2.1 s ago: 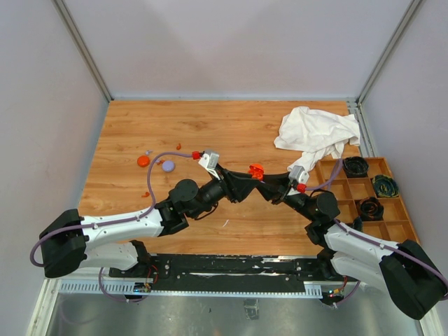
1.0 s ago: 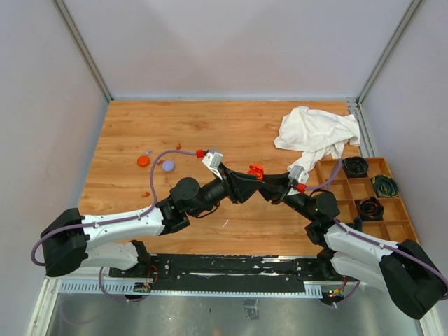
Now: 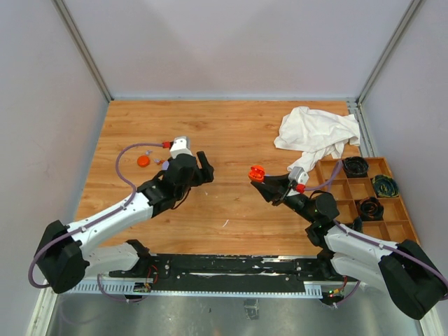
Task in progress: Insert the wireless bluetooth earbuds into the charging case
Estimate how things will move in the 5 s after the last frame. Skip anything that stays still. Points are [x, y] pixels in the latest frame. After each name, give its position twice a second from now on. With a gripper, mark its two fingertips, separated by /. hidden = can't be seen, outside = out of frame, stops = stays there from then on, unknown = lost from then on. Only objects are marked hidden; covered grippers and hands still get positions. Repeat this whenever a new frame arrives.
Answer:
orange earbud: hidden hidden hidden hidden hidden hidden hidden [150, 196] [165, 197] [176, 198] [178, 198]
robot's left gripper: [194, 170]/[212, 167] [151, 183]/[169, 173] [139, 188]/[155, 176] [141, 195]/[156, 182] [147, 197]/[160, 186] [145, 198]/[157, 189] [144, 197]/[152, 191] [147, 195]/[150, 192] [162, 194]/[165, 193] [176, 198]/[181, 195] [174, 195]/[181, 194]

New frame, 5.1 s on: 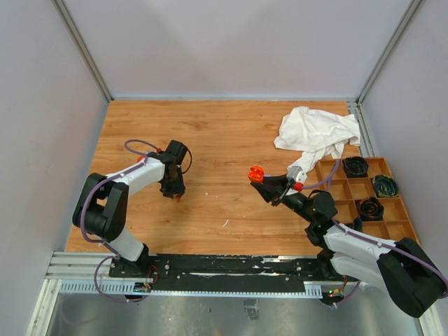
orange earbud: [178, 198] [177, 199] [180, 195] [194, 187] [216, 178] [237, 171] [250, 170] hidden hidden hidden hidden
robot's left gripper: [173, 197]/[180, 195] [175, 198]/[180, 197] [178, 197]/[181, 197] [191, 180]/[194, 179] [218, 170]/[221, 170] [235, 164]/[238, 164] [248, 166]/[251, 167] [252, 169]/[254, 170] [251, 169]/[253, 170] [249, 171]/[255, 172] [240, 168]/[255, 174]

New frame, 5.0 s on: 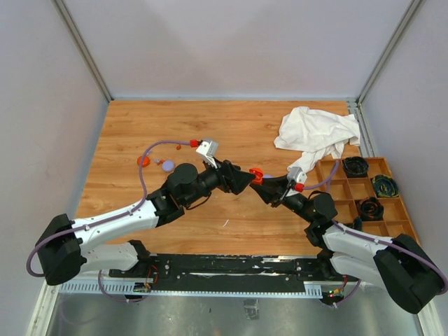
orange charging case: [255, 176] [251, 179] [247, 182] [244, 187] [244, 190] [258, 193] [268, 194] stops
robot's left gripper: [240, 168]/[255, 174] [244, 173]/[254, 183] [250, 177]/[255, 187] [245, 178]/[248, 189] [235, 173]/[240, 184] [189, 172]/[210, 169] [173, 179]/[195, 171] [167, 181]/[188, 172] [159, 173]/[180, 162] [157, 168]/[177, 158] [158, 170]/[174, 162]
robot's right gripper: [251, 183]/[254, 178] [246, 186]/[249, 181] [243, 191]/[245, 185] [241, 195]/[242, 190] [241, 198]/[242, 193] [257, 200]/[260, 197] [268, 200]/[271, 200] [267, 200]/[274, 201] [276, 196]/[288, 195] [279, 192]/[295, 188] [280, 191]/[297, 187]

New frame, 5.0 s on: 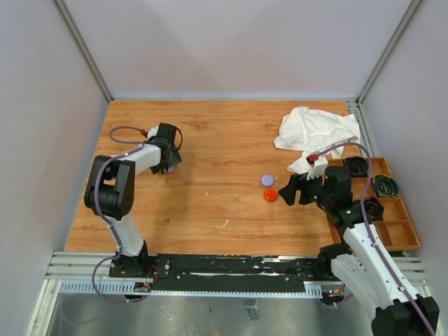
purple charging case: [168, 166] [169, 167] hidden hidden hidden hidden hidden [242, 186] [243, 186] [245, 180] [248, 177]
robot's left gripper: [159, 170]/[174, 162] [163, 169]/[174, 164] [188, 169]/[200, 168] [216, 167]/[227, 174] [229, 168]/[237, 180] [239, 171]/[242, 186] [243, 176]/[244, 191] [244, 179]/[244, 195] [243, 177]/[243, 199] [234, 167]/[245, 194] [219, 161]/[236, 183]
robot's right gripper: [280, 191]/[297, 187] [278, 192]/[293, 187] [273, 193]/[287, 188] [266, 189]/[278, 183] [257, 184]/[265, 177] [248, 185]/[255, 178] [240, 187]/[245, 181] [239, 190]/[241, 186] [241, 193]/[243, 189] [245, 184]/[247, 179] [247, 180]/[249, 175]

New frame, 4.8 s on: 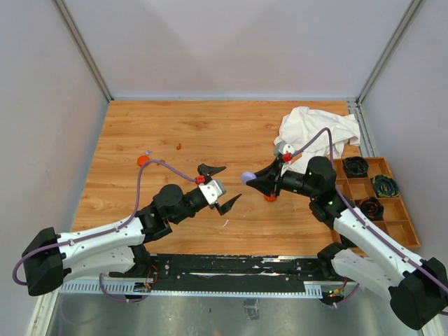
purple charging case: [248, 178] [247, 176] [244, 180] [244, 182] stops
robot's left gripper: [226, 167]/[242, 192] [222, 163]/[235, 185] [228, 167]/[237, 189] [232, 164]/[240, 185] [232, 165]/[240, 185] [238, 179]/[240, 189] [240, 183]/[240, 188] [240, 184]/[240, 189] [239, 184]/[240, 189] [237, 177]/[240, 196] [235, 168]/[241, 188]
robot's right gripper: [247, 182]/[249, 177] [246, 181]/[248, 175] [244, 184]/[245, 178] [243, 187]/[243, 181] [243, 188]/[243, 181] [243, 189]/[243, 183] stops

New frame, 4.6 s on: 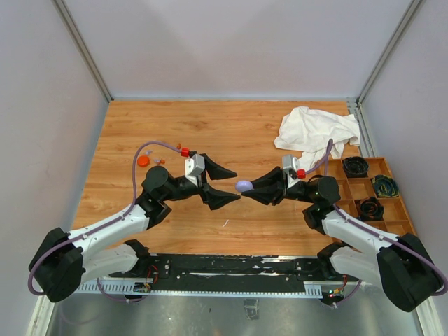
purple charging case: [244, 186] [244, 184] [244, 181] [243, 180] [244, 178] [247, 176] [247, 177] [246, 180] stops
robot's left gripper: [237, 175]/[240, 195] [235, 166]/[242, 186] [231, 160]/[240, 177] [224, 155]/[238, 171] [195, 150]/[217, 153] [166, 153]/[188, 146] [147, 156]/[167, 145] [140, 144]/[158, 135] [142, 147]/[155, 141] [148, 150]/[158, 146] [157, 152]/[166, 149]

